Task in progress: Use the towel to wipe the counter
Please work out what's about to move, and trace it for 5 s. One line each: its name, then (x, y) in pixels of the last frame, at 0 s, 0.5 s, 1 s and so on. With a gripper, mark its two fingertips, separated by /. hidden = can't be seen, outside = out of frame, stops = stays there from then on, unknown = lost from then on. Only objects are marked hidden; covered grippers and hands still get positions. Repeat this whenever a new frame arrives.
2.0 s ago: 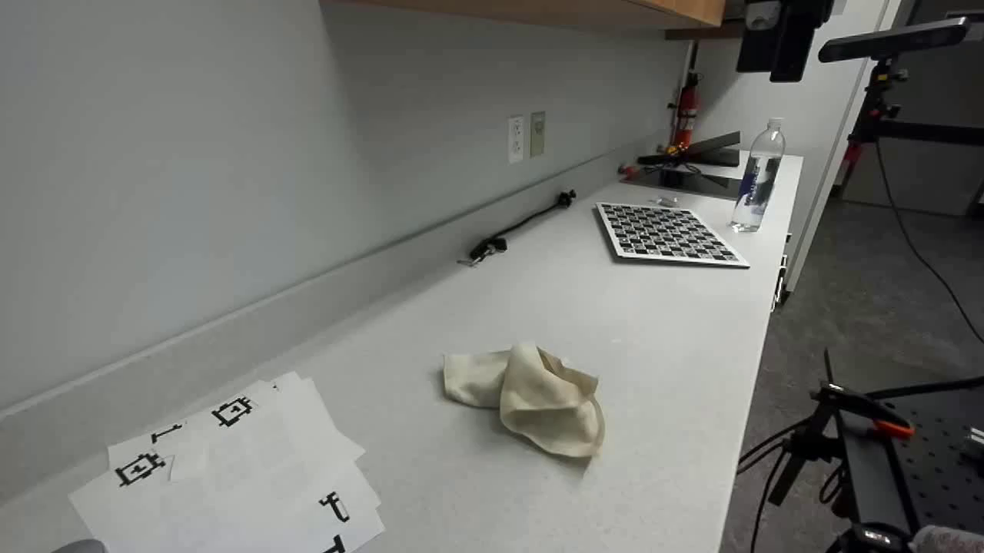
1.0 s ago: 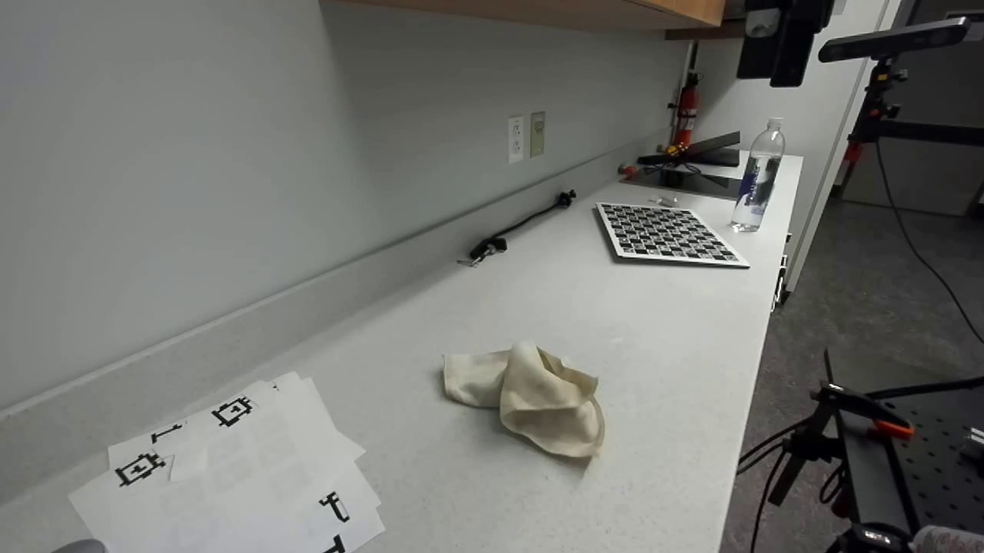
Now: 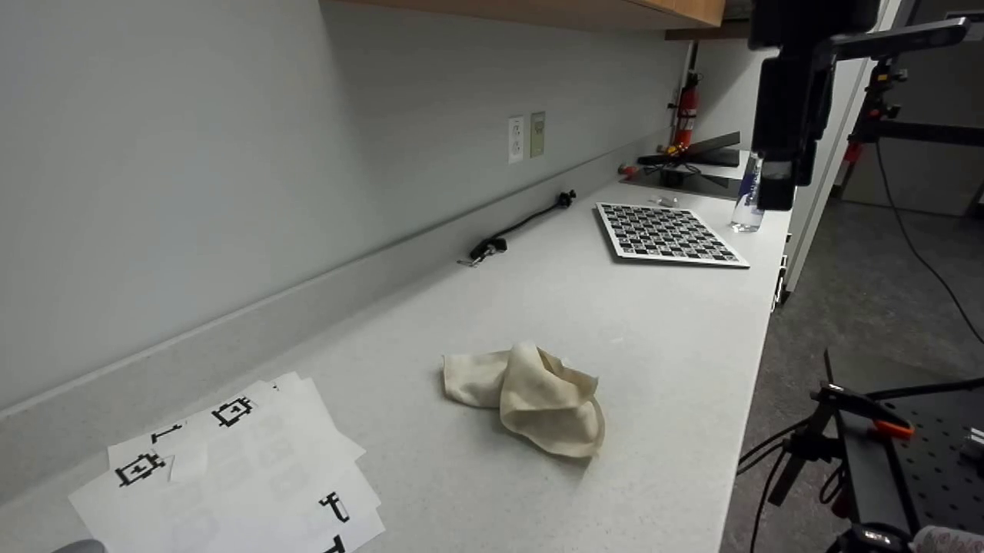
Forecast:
gripper: (791, 183)/(771, 207) (731, 258)/(713, 293) (667, 276)/(649, 315) (667, 277)/(649, 316) (668, 287)/(649, 325) (628, 316)/(605, 353) (571, 337)/(546, 374) (549, 350)/(525, 389) (539, 350)/(516, 390) (540, 355)/(516, 393) (537, 374)/(524, 396)

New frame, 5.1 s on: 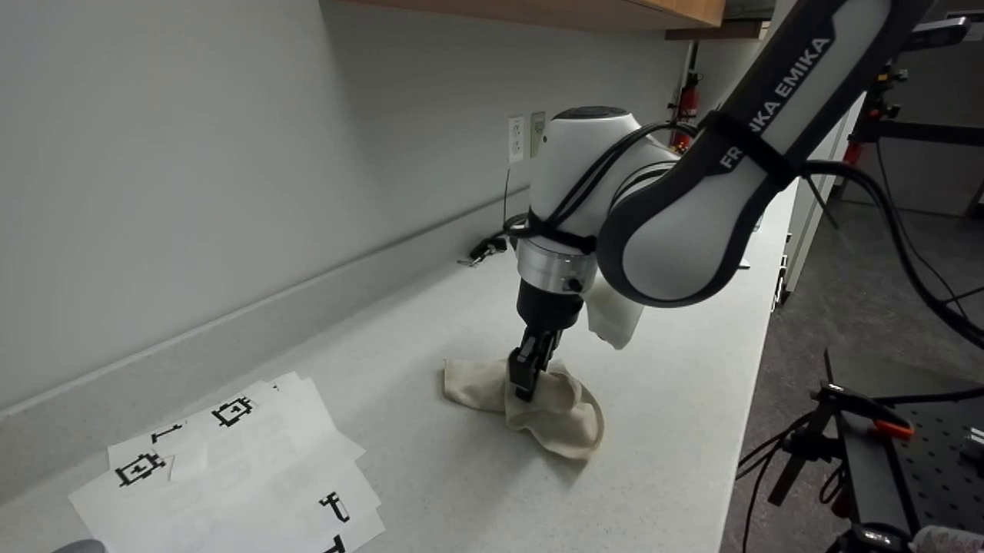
beige towel: (532, 404) (524, 384) (531, 358) (547, 335) (568, 314) (580, 299) (580, 302) (583, 328) (577, 344) stops
gripper: (536, 376)/(525, 394) (525, 367)/(522, 371) (529, 325)/(527, 328) (564, 301)/(561, 303) (583, 281)/(580, 283) (591, 261)/(588, 263) (589, 265)/(585, 267) (603, 282)/(576, 292) (614, 286)/(575, 303) (627, 310)/(591, 329) (627, 312)/(590, 332)

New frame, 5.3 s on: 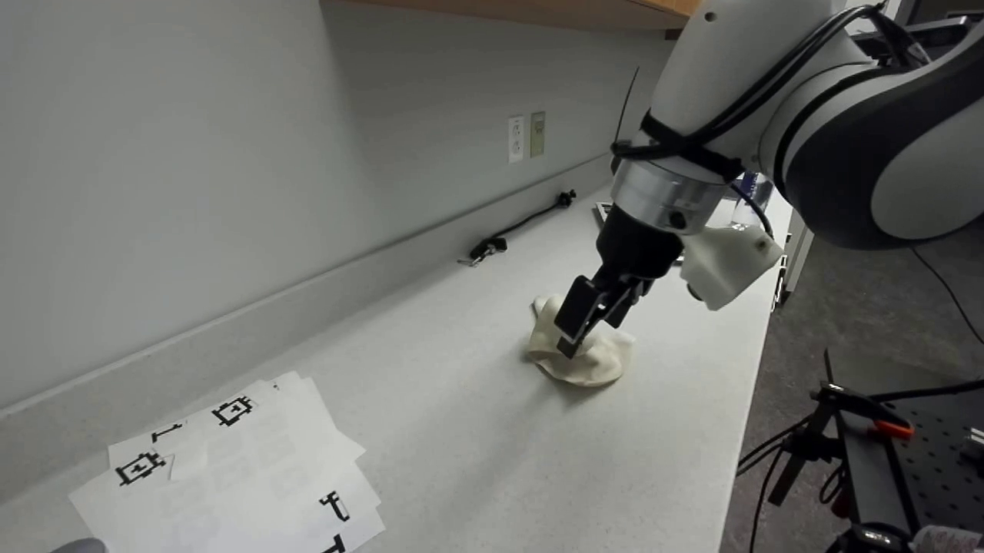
beige towel: (577, 344) (577, 344) (577, 344) (577, 344) (577, 344) (577, 344) (578, 345) (579, 343) (584, 335) (600, 324) (615, 319)
gripper: (608, 322)/(567, 350) (595, 296)/(554, 329) (597, 297)/(557, 331) (597, 298)/(558, 331) (608, 282)/(571, 312) (596, 289)/(562, 318) (583, 305)/(551, 336) (578, 327)/(557, 349) (574, 331)/(569, 335) (589, 319)/(586, 322) (607, 311)/(604, 313)

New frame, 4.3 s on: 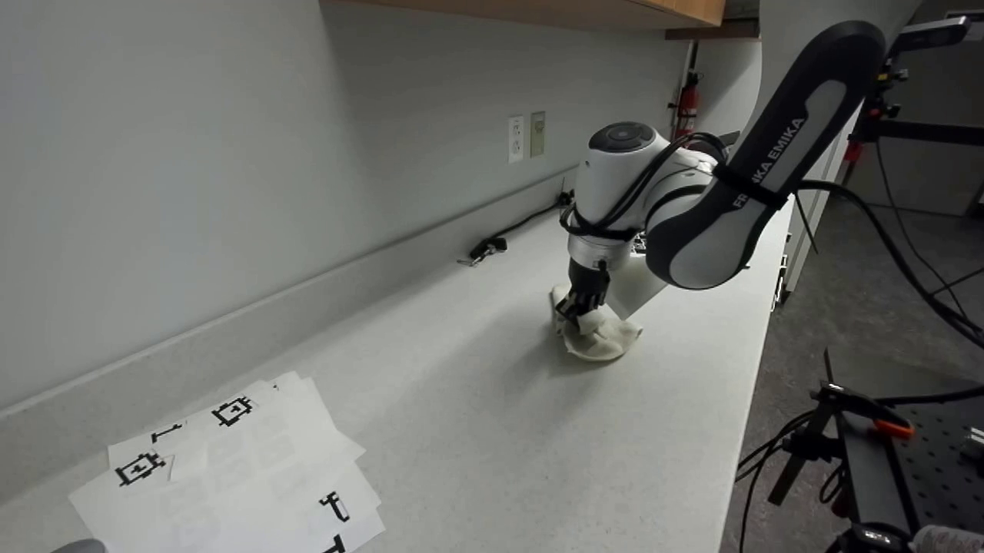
beige towel: (593, 327) (614, 319) (616, 321) (601, 332) (585, 341) (601, 333) (626, 321) (619, 330) (588, 354) (589, 347) (617, 324)
gripper: (583, 323)/(580, 326) (601, 313)/(598, 315) (613, 310)/(609, 311) (590, 325)/(587, 327) (565, 348)/(562, 351) (592, 327)/(588, 329) (618, 313)/(615, 314) (619, 313)/(615, 315) (576, 350)/(573, 353) (577, 338)/(574, 341) (617, 308)/(614, 310)

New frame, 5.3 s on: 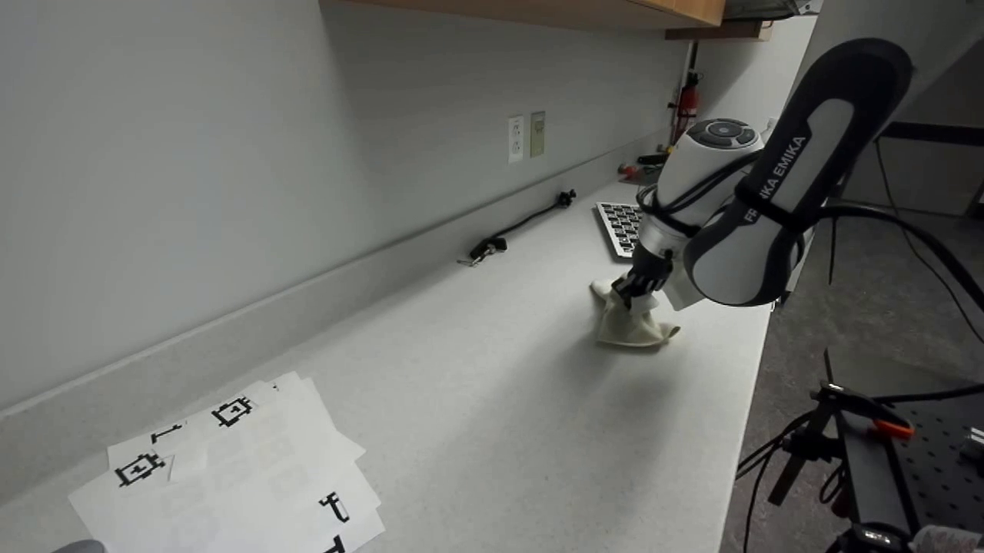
beige towel: (633, 318) (628, 322) (599, 342) (578, 356) (593, 337) (604, 331) (591, 331) (588, 325) (592, 322) (597, 320) (602, 333)
gripper: (633, 304)/(629, 306) (634, 305)/(630, 307) (582, 335)/(578, 338) (568, 344)/(564, 347) (598, 321)/(595, 323) (606, 317)/(603, 319) (589, 317)/(586, 320) (588, 309)/(585, 311) (596, 295)/(593, 297) (597, 301)/(593, 303) (599, 321)/(596, 323)

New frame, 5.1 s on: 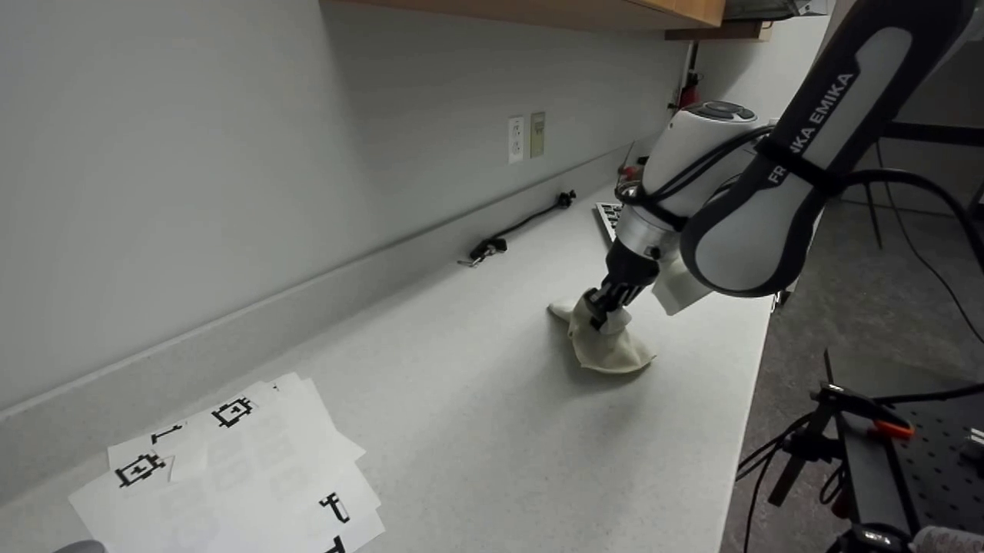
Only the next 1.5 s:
gripper: (600, 322)/(596, 324) (621, 311)/(599, 326) (644, 290)/(616, 315) (635, 274)/(611, 300)

